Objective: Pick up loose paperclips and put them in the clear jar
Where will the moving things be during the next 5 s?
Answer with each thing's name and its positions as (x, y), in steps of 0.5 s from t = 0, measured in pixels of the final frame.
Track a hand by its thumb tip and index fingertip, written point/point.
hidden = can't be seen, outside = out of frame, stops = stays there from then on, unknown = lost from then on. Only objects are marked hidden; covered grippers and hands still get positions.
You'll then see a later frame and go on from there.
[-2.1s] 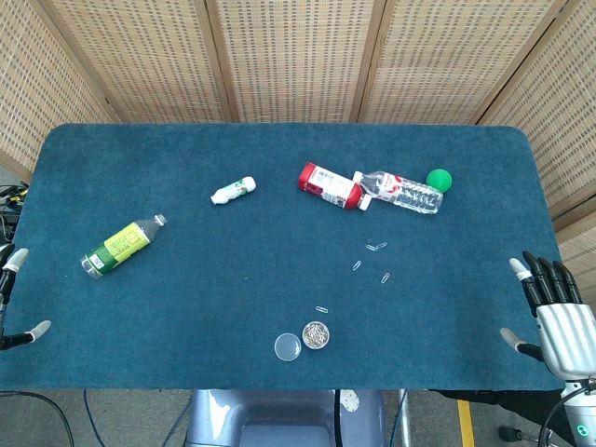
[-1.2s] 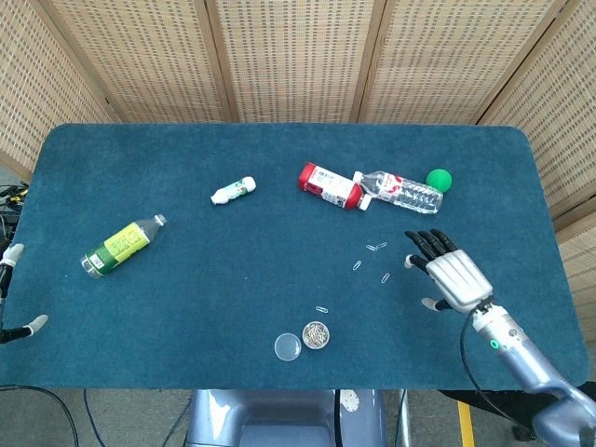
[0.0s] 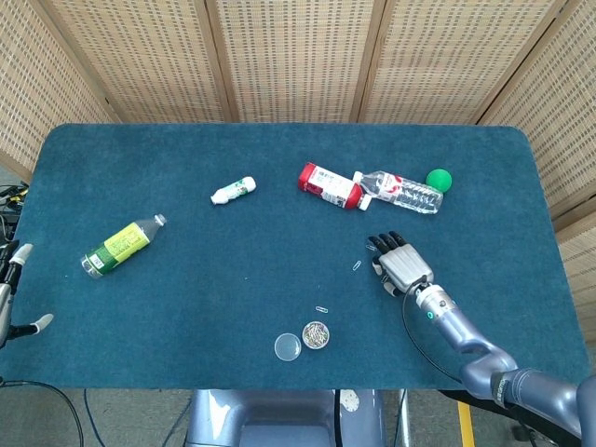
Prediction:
silver paperclip: (386, 277) (386, 277) (385, 278) (385, 278) (383, 278) (360, 305) (328, 333) (318, 334) (314, 336) hidden (316, 334)
right robot hand: (386, 284)/(379, 273) (387, 283)/(382, 275) (386, 282)/(383, 276) (385, 281)/(384, 277) (383, 280)/(383, 277) (361, 307)/(360, 304) (331, 335)/(328, 332) (320, 336)/(318, 332) (316, 338)/(312, 333) (321, 328)/(311, 319) (355, 279)/(350, 271)

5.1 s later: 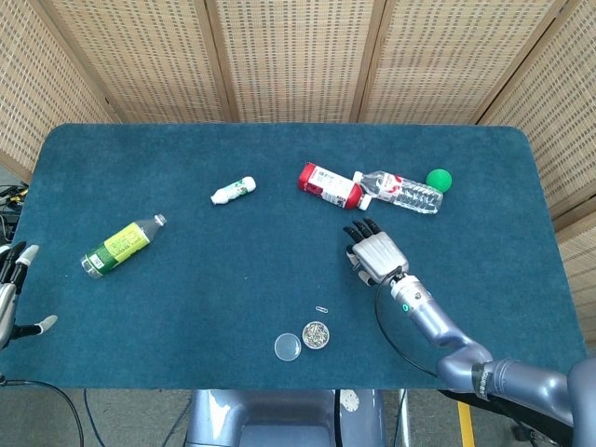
silver paperclip: (357, 265) (357, 265) (357, 265) (357, 265) (358, 267) (354, 267) (343, 297) (329, 332) (318, 335) stops
right robot hand: (359, 273)/(355, 264) (356, 268)/(352, 259) (357, 269)/(354, 261) (358, 269)/(356, 263) (359, 269)/(357, 265) (355, 269)/(355, 265) (344, 299)/(343, 295) (331, 334)/(328, 330) (320, 337)/(318, 333) (318, 339)/(313, 334) (320, 336)/(306, 326)

